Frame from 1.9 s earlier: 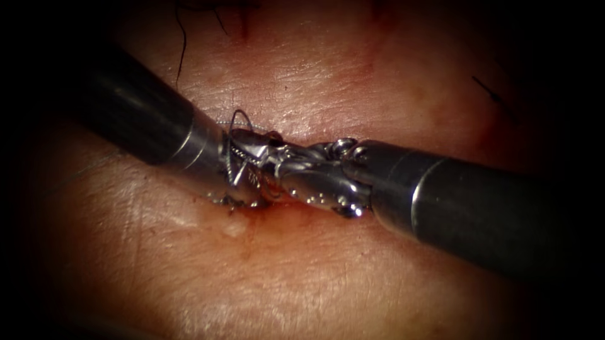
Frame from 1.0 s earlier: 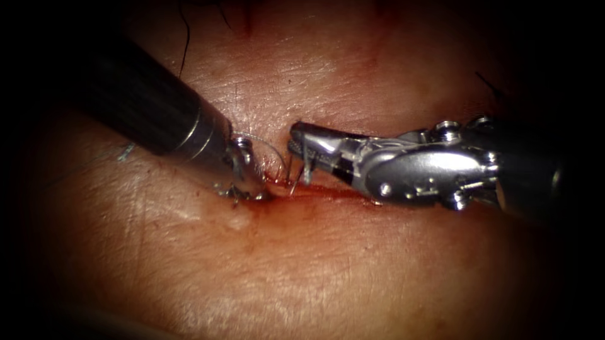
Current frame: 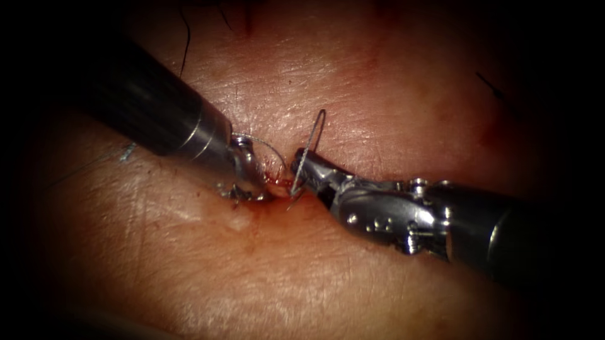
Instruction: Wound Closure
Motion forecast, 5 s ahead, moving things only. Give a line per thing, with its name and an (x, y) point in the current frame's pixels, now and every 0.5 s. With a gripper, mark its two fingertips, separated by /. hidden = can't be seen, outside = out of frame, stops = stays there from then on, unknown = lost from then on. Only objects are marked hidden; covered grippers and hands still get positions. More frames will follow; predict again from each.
curved suture needle: (299, 192) (304, 181) (285, 188) (276, 192) (247, 221) (238, 244) (253, 207) (265, 200) (264, 202) (262, 203) (259, 205)
long braided suture thread: (277, 151) (280, 151) (274, 144) (266, 145) (238, 171) (229, 179) (233, 166) stops
left gripper: (274, 195)/(269, 200) (274, 197)/(269, 202) (271, 198)/(267, 203) (270, 198)/(265, 203) (269, 197)/(265, 202) (269, 198)/(264, 203) (265, 201)/(260, 206) stops
right gripper: (300, 151)/(293, 165) (305, 133)/(298, 147) (285, 134)/(277, 149) (271, 143)/(264, 158) (225, 209)/(228, 204) (207, 245)/(210, 239) (223, 206)/(227, 199) (234, 202)/(238, 196) (233, 204)/(237, 198) stops

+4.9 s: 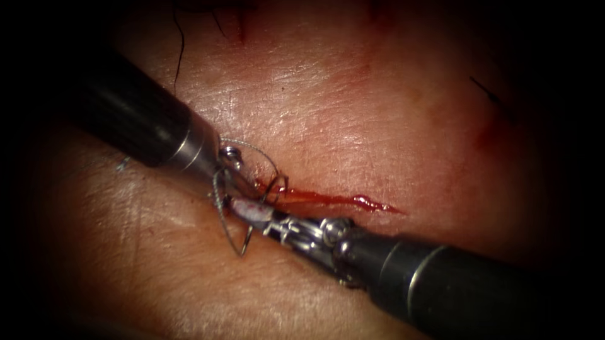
curved suture needle: (260, 204) (256, 208) (242, 198) (270, 216) (265, 212) (252, 207) (277, 200) (326, 188) (375, 177) (369, 179) (362, 182)
long braided suture thread: (231, 167) (227, 170) (222, 170) (238, 170) (230, 166) (221, 160) (238, 149) (248, 141) (257, 133) (264, 123) (270, 114)
short suture offcut: (123, 161) (123, 161) (119, 163) (118, 164) hidden hidden (130, 126) (132, 124) (133, 122) hidden hidden
left gripper: (262, 202)/(257, 207) (261, 202)/(256, 207) (256, 202)/(251, 207) (255, 201)/(250, 207) (241, 198)/(237, 205) (215, 194)/(211, 201) (186, 190)/(185, 200) (213, 175)/(213, 185) (240, 159)/(240, 169) (251, 145)/(251, 156) (262, 132)/(262, 143)
right gripper: (231, 205)/(234, 199) (227, 209)/(231, 202) (210, 202)/(214, 196) (248, 208)/(253, 202) (244, 205)/(248, 197) (227, 198)/(232, 191) (252, 186)/(257, 178) (306, 149)/(314, 136) (360, 111)/(371, 93) (353, 114)/(363, 96) (345, 116)/(355, 98)

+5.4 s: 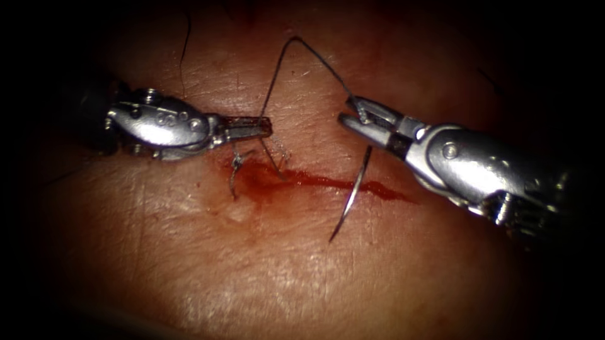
curved suture needle: (356, 184) (328, 212) (402, 169) (368, 188) (362, 205) (365, 209) (359, 216) (355, 219) (356, 219) (354, 213) (328, 186)
long braided suture thread: (275, 106) (265, 112) (294, 120) (283, 120) (280, 123) (281, 126) (278, 122) (278, 118) (279, 114) (275, 113) (259, 105)
short suture offcut: hidden (218, 115) (216, 113) (216, 113) (216, 113) (213, 113) hidden hidden hidden hidden (182, 110)
left gripper: (270, 121)/(271, 132) (255, 71)/(269, 115) (214, 129)/(226, 202) (257, 182)/(259, 225) (279, 181)/(277, 193) (273, 173)/(271, 179) (279, 171)/(275, 177) (283, 172)/(278, 177) (283, 173)/(277, 178) (278, 166)/(268, 177) (254, 160)/(242, 187)
right gripper: (339, 118)/(349, 100) (307, 152)/(315, 136) (388, 111)/(396, 95) (348, 130)/(356, 113) (338, 147)/(347, 129) (341, 152)/(350, 134) (332, 161)/(341, 142) (328, 164)/(337, 145) (329, 164)/(337, 145) (326, 159)/(334, 140) (299, 133)/(305, 115)

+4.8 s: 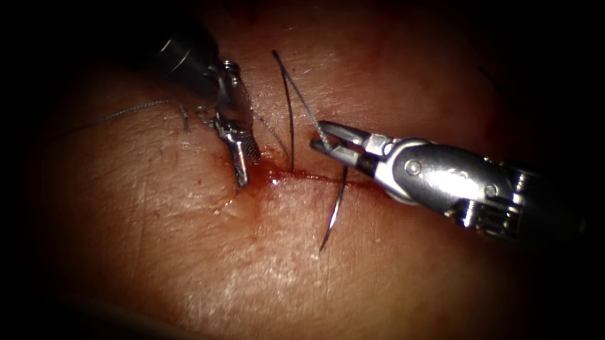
curved suture needle: (338, 199) (308, 160) (290, 134) (274, 140) (270, 147) (271, 148) (275, 144) (271, 155) stops
long braided suture thread: (265, 109) (246, 99) (238, 90) (226, 95) (224, 97) (224, 96) (224, 94) (224, 100) (230, 98) (234, 96) (238, 94)
left gripper: (255, 159)/(243, 186) (253, 164)/(240, 189) (245, 169)/(232, 200) (243, 168)/(231, 197) (239, 168)/(225, 204) (235, 184)/(219, 228) (238, 233)/(225, 280) (262, 243)/(252, 288) (270, 247)/(262, 289) (268, 248)/(260, 287) (266, 249)/(258, 284)
right gripper: (311, 144)/(319, 125) (274, 113)/(279, 95) (254, 91)/(259, 73) (234, 102)/(238, 85) (230, 112)/(233, 95) (230, 115)/(232, 98) (233, 110)/(237, 93) (235, 127)/(236, 110) (241, 130)/(242, 113) (243, 126)/(246, 108) (244, 122)/(250, 103)

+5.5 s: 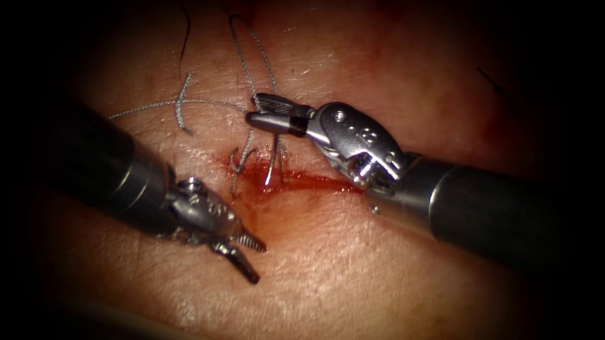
curved suture needle: (274, 155) (276, 158) (267, 170) (255, 183) (249, 206) (258, 199) (264, 194) (266, 190) (267, 188) (270, 187) (257, 210)
long braided suture thread: (242, 93) (249, 93) (242, 98) (231, 105) (238, 112) (252, 110) (257, 112) (261, 110) (262, 110) (265, 107) (266, 117)
short suture offcut: (181, 103) (181, 102) (173, 107) (164, 114) (167, 112) (175, 106) (175, 106) (175, 103) stops
left gripper: (265, 249)/(256, 282) (262, 250)/(252, 281) (247, 255)/(235, 285) (229, 261)/(216, 290) (217, 251)/(205, 280) (194, 229)/(186, 258) (199, 208)/(197, 268) (234, 201)/(233, 260) (248, 193)/(248, 246) (266, 214)/(266, 229) (249, 233)/(248, 250)
right gripper: (246, 118)/(253, 98) (250, 120)/(260, 104) (242, 131)/(250, 119) (231, 144)/(236, 137) (233, 173)/(238, 162) (257, 167)/(263, 144) (315, 145)/(316, 107) (372, 241)/(366, 200) (379, 238)/(377, 198) (372, 237)/(371, 197) (372, 239)/(372, 199)

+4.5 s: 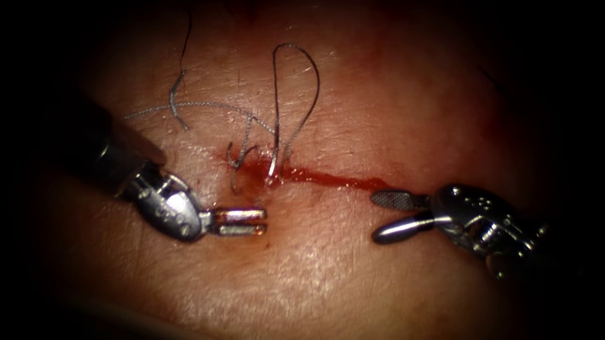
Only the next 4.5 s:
curved suture needle: (270, 187) (257, 210) (248, 251) (226, 224) hidden hidden (175, 28) (188, 77) hidden hidden
long braided suture thread: (265, 107) (266, 117) (257, 131) (243, 130) (228, 120) (227, 114) (229, 114) (249, 120) (218, 135) (174, 153)
short suture offcut: (175, 100) (173, 100) (173, 100) (173, 100) (224, 108) (262, 116) (268, 119) (285, 135) (289, 139) (289, 139)
left gripper: (266, 214)/(266, 229) (249, 233)/(248, 250) (237, 280)/(232, 298) (207, 260)/(200, 282) outside outside (147, 19)/(151, 42) (156, 84)/(157, 116) outside outside
right gripper: (372, 237)/(371, 197) (372, 239)/(372, 199) (367, 242)/(366, 201) (357, 251)/(357, 209) (333, 263)/(335, 215) (289, 256)/(297, 206) (239, 237)/(252, 188) (254, 239)/(258, 220) (276, 264)/(279, 234) (296, 294)/(301, 240)

